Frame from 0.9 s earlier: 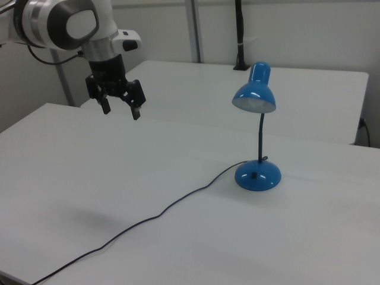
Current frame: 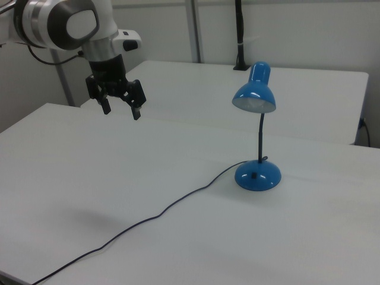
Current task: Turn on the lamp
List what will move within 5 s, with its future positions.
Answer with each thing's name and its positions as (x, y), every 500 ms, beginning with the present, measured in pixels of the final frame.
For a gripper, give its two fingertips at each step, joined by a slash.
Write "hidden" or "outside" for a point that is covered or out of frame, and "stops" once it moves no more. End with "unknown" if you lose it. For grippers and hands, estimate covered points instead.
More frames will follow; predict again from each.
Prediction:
gripper: (137, 118)/(110, 113) (163, 129)/(132, 128) (215, 157)/(187, 157) (236, 174)/(235, 174) (253, 173)/(253, 173) (256, 174)/(256, 174) (259, 172)/(259, 172) (259, 171)/(259, 171) (252, 171)/(252, 171) (219, 165)/(205, 162) (175, 134)/(146, 127)

